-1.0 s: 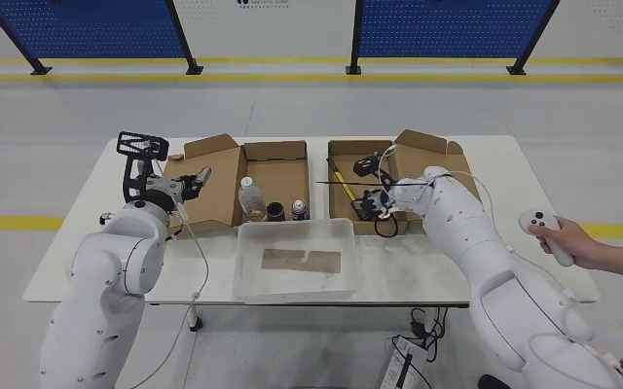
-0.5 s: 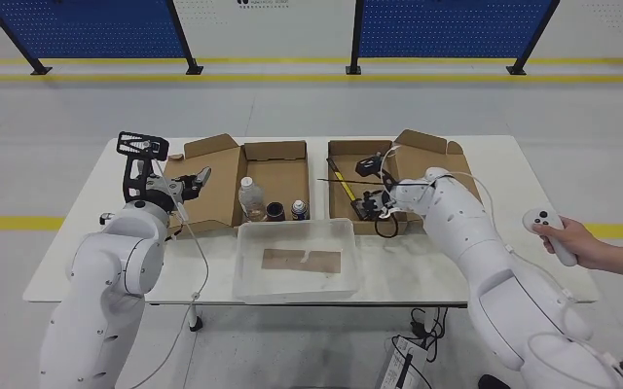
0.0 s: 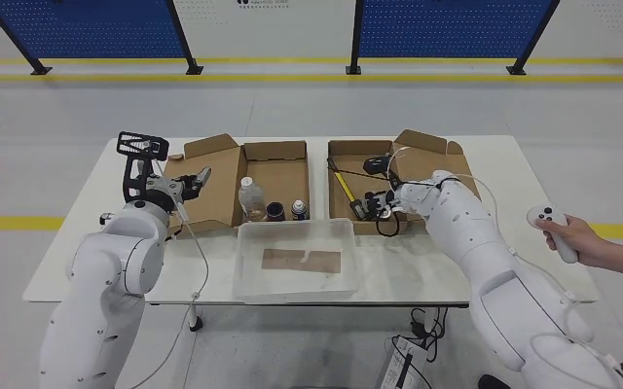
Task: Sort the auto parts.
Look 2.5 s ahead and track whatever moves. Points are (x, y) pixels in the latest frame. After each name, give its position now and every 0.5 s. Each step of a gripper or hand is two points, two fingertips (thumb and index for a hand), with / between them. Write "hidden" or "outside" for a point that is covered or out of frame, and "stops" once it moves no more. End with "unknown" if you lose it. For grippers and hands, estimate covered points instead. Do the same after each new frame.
white VR controller: (552, 231) (568, 227) (585, 222) (602, 218) (619, 208) hidden
human hand: (535, 223)/(559, 215) (557, 214)/(568, 215) (578, 205)/(576, 214) (600, 195)/(585, 214) (606, 204)/(615, 222) outside
robot's left gripper: (149, 162)/(217, 175) (149, 162)/(217, 175) (149, 162)/(217, 175) (149, 162)/(217, 175) (152, 165)/(219, 182) (143, 177)/(210, 197)
robot's right gripper: (363, 204)/(363, 204) (359, 196)/(368, 194) (349, 181)/(382, 168) (346, 166)/(375, 146) (351, 179)/(381, 153) (367, 196)/(403, 181)

